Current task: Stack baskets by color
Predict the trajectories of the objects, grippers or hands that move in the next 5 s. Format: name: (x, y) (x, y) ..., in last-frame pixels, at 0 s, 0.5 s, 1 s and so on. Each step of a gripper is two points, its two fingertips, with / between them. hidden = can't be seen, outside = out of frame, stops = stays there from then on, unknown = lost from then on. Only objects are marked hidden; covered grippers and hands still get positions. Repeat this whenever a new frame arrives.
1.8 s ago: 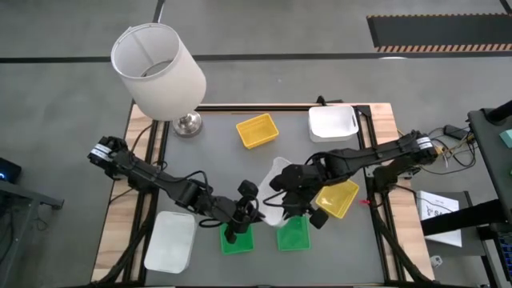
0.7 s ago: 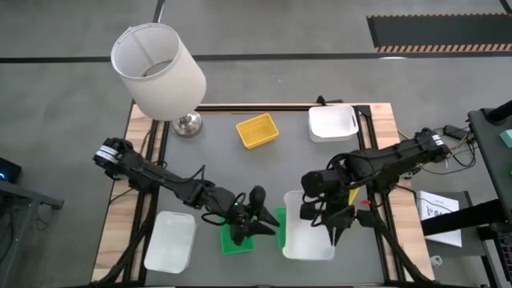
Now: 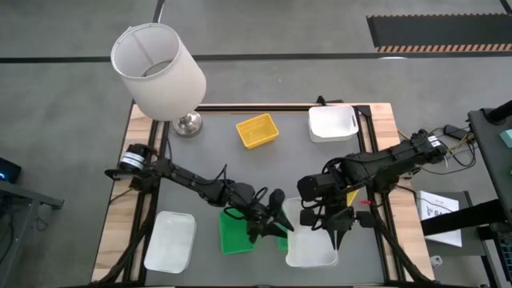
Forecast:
white plastic basket: (310, 230) (310, 234) (311, 235) (310, 235) (304, 237) (299, 240) (295, 241) (291, 241) (288, 233) (281, 199) (274, 168)
left gripper: (294, 230)/(290, 238) (290, 238)/(288, 242) (290, 239)/(288, 242) (289, 241)/(286, 243) (285, 243)/(282, 245) (281, 245)/(278, 247) (277, 246)/(274, 248) (273, 243)/(271, 245) (271, 237)/(269, 239) (274, 212)/(272, 215) (275, 190)/(274, 192)
right gripper: (334, 250)/(338, 250) (334, 250)/(338, 250) (326, 250)/(338, 251) (324, 249)/(338, 251) (317, 242)/(332, 248) (311, 235)/(326, 245) (305, 228)/(320, 241) (302, 221)/(315, 236) (300, 211)/(311, 225) (305, 189)/(312, 202) (305, 172)/(308, 185)

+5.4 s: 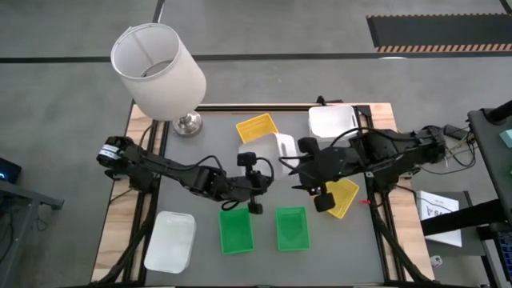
white plastic basket: (268, 157) (263, 152) (253, 164) (264, 163) (274, 163) (280, 164) (279, 164) (280, 164) (288, 157) (312, 126) (329, 111)
left gripper: (273, 178)/(272, 181) (271, 173)/(270, 176) (259, 183)/(258, 186) (270, 180)/(269, 183) (279, 178)/(278, 181) (281, 178)/(281, 183) (273, 176)/(273, 185) (254, 171)/(254, 179) (244, 168)/(244, 176) stops
right gripper: (288, 174)/(291, 187) (278, 175)/(281, 190) (298, 169)/(300, 182) (304, 175)/(305, 188) (309, 180)/(309, 193) (302, 180)/(302, 194) (288, 175)/(287, 187) (279, 176)/(279, 186) (285, 172)/(285, 176) (309, 144)/(309, 147) (325, 128)/(325, 131)

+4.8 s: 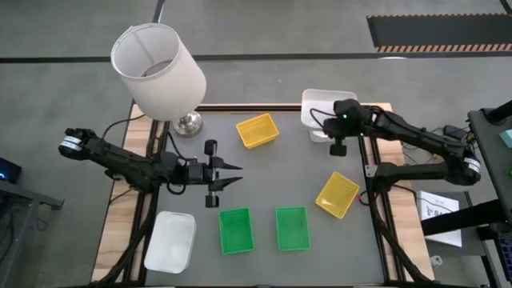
white plastic basket: (329, 110) (330, 112) (334, 114) (333, 115) (333, 116) stops
right gripper: (323, 128)/(323, 131) (327, 127)/(327, 130) (333, 128)/(333, 131) (332, 129)/(332, 132) (331, 130)/(331, 133) (338, 124)/(339, 127) (350, 113)/(352, 116) (350, 107)/(353, 110) (345, 102)/(349, 106) (341, 108)/(346, 111) (335, 118)/(340, 121)

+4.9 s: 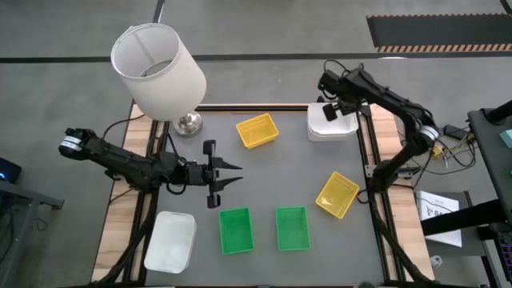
white plastic basket: (170, 242) (170, 242) (170, 242) (170, 242) (170, 242) (170, 242) (170, 242) (167, 238) (200, 209) (241, 173) (270, 150)
left gripper: (243, 169)/(243, 178) (242, 167)/(242, 177) (253, 177)/(253, 186) (226, 205)/(223, 213) (200, 233)/(192, 239) (192, 243)/(182, 246) (189, 246)/(186, 246) (185, 246)/(182, 246) (214, 220)/(211, 222) (250, 189)/(248, 191) (275, 166)/(274, 169)
right gripper: (341, 110)/(347, 114) (312, 146)/(314, 152) (301, 170)/(302, 173) (299, 172)/(300, 175) (296, 174)/(297, 176) (296, 174)/(297, 177) (298, 175)/(299, 178) (310, 181)/(311, 184) (318, 178)/(319, 181) (326, 173)/(327, 176) (332, 170)/(333, 172)

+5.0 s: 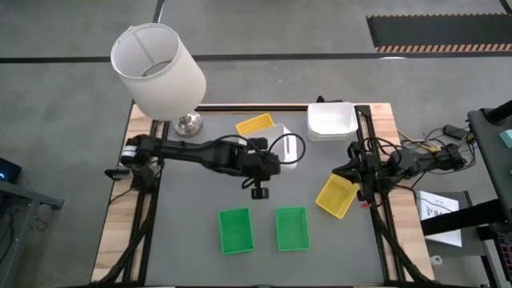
white plastic basket: (270, 150) (277, 162) (274, 162) (274, 162) (279, 163) (286, 166) (285, 166) (285, 166) (285, 166) (286, 162) (288, 156)
left gripper: (275, 166)/(274, 169) (282, 176)/(282, 179) (282, 178)/(282, 181) (282, 178)/(282, 181) (282, 174)/(282, 181) (284, 178)/(283, 190) (271, 201)/(268, 211) (253, 188)/(251, 199) (249, 186)/(246, 197) stops
right gripper: (332, 170)/(333, 172) (332, 170)/(333, 172) (332, 170)/(333, 172) (332, 170)/(333, 172) (332, 170)/(333, 172) (323, 170)/(324, 173) (303, 180)/(303, 182) (291, 180)/(291, 186) (277, 179)/(276, 187) (275, 176)/(275, 184) (285, 172)/(285, 177)

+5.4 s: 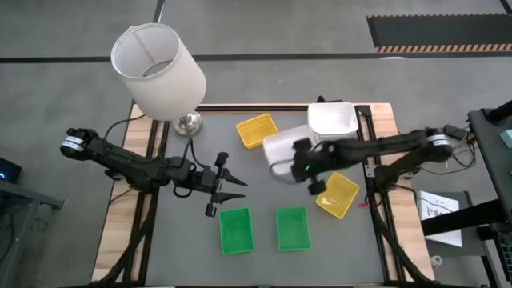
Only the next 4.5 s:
white plastic basket: (290, 151) (314, 124) (328, 113) (336, 112) (334, 115) stops
right gripper: (292, 169)/(293, 172) (313, 140)/(313, 143) (325, 127)/(325, 131) (331, 126)/(331, 129) (330, 129)/(330, 132) (330, 128)/(330, 131) (329, 128)/(329, 131) (324, 133)/(324, 137) (320, 137)/(318, 144) (318, 140)/(315, 147)

